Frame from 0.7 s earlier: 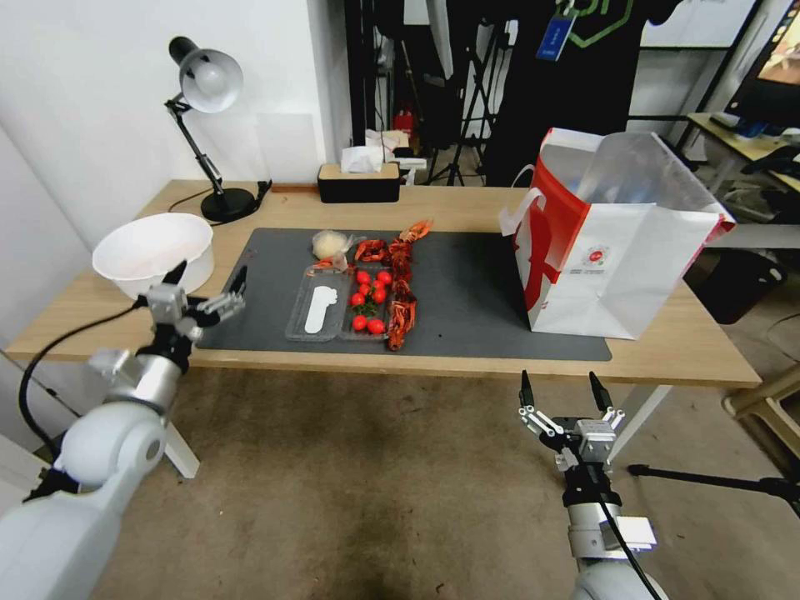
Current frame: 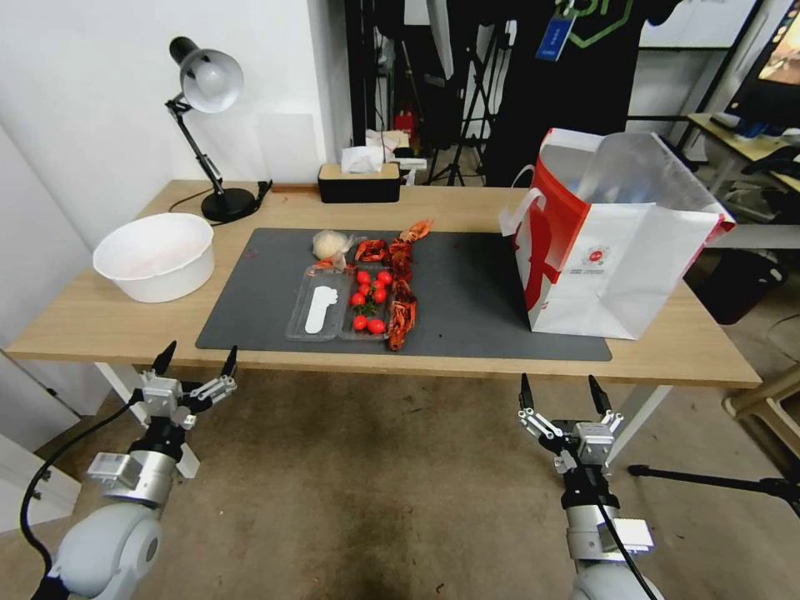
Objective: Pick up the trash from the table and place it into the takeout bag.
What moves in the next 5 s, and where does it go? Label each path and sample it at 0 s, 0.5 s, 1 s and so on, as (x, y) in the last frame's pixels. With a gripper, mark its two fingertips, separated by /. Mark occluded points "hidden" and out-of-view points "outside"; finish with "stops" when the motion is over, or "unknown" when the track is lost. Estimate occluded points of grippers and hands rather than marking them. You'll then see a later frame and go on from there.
bun in clear plastic bag: (331, 246) (331, 246) (331, 246) (331, 246) (331, 246) (331, 246) (332, 245) (338, 245) (340, 242) (343, 218) (414, 151)
robot's left gripper: (176, 341)/(235, 346) (181, 336)/(239, 343) (238, 278)/(290, 291) (258, 246)/(304, 257) (272, 240)/(316, 248) (303, 227)/(344, 234) (305, 241)/(342, 246) (327, 240)/(344, 243) (339, 246)/(340, 246) (337, 224)/(338, 224) (419, 137)/(420, 137)

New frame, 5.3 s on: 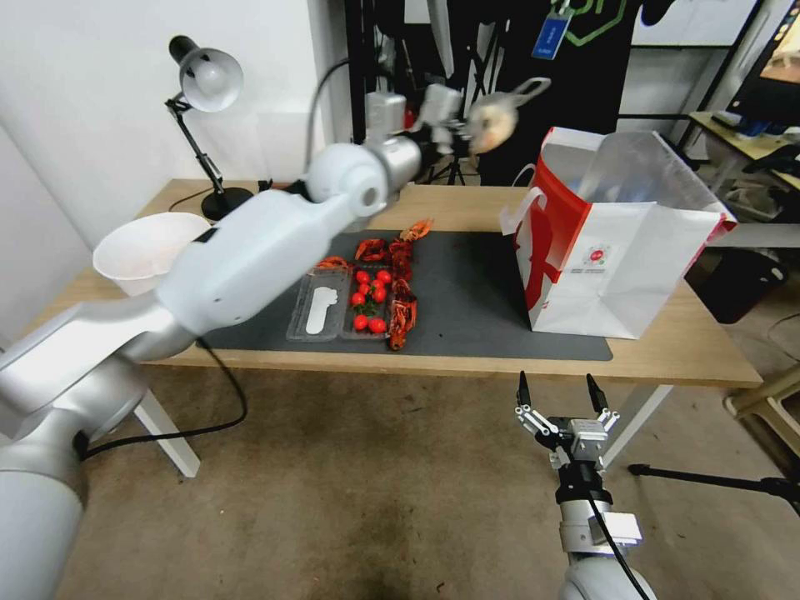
bun in clear plastic bag: (492, 121) (592, 123) hidden hidden hidden hidden hidden hidden hidden hidden hidden
robot's left gripper: (495, 119)/(496, 120) (591, 128)/(592, 128) (593, 148)/(610, 155) (575, 119)/(627, 134) (460, 88)/(516, 96) (360, 115)/(410, 120) (275, 157)/(327, 163) (235, 207)/(291, 214) (205, 246)/(264, 252) (188, 314)/(248, 319) (188, 338)/(247, 343)

